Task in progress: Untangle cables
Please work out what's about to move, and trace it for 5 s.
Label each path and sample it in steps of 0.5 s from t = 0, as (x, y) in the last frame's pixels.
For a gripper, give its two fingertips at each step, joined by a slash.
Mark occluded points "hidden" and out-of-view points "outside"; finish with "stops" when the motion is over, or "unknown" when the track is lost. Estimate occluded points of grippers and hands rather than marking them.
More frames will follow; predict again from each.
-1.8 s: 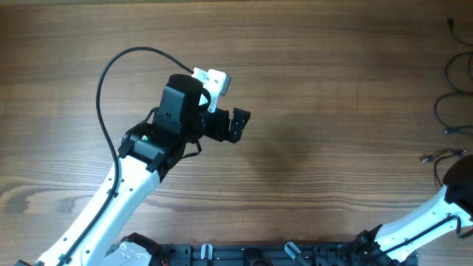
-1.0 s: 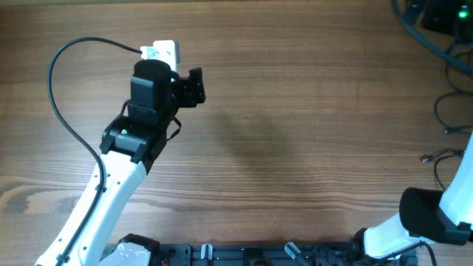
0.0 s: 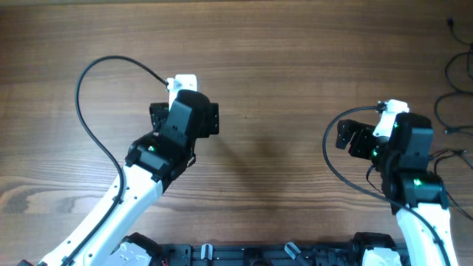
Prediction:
robot's left gripper: (168, 105)/(209, 105) (153, 139)/(191, 138) (153, 135)/(189, 138) (153, 137)/(188, 140) (153, 137)/(188, 140) (152, 138)/(187, 141) (131, 136)/(172, 137) (127, 146)/(168, 147) (127, 144)/(168, 146) (131, 138)/(171, 140) (125, 141)/(165, 141)
robot's right gripper: (341, 124)/(375, 131) (312, 117)/(346, 118) (302, 127)/(337, 123) (308, 124)/(344, 120) stops

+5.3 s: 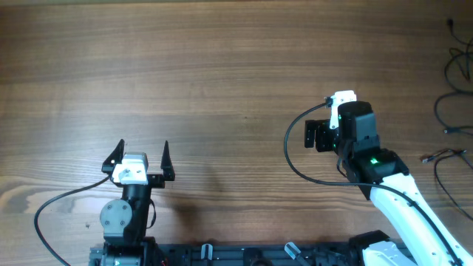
robot's right gripper: (307, 124)/(344, 120) (307, 124)/(344, 120) (316, 119)/(353, 117) (328, 117)/(368, 117) (336, 128)/(376, 129) (340, 132)/(380, 133) (343, 134)/(382, 136) (346, 136)/(388, 134) (342, 137)/(383, 134) stops

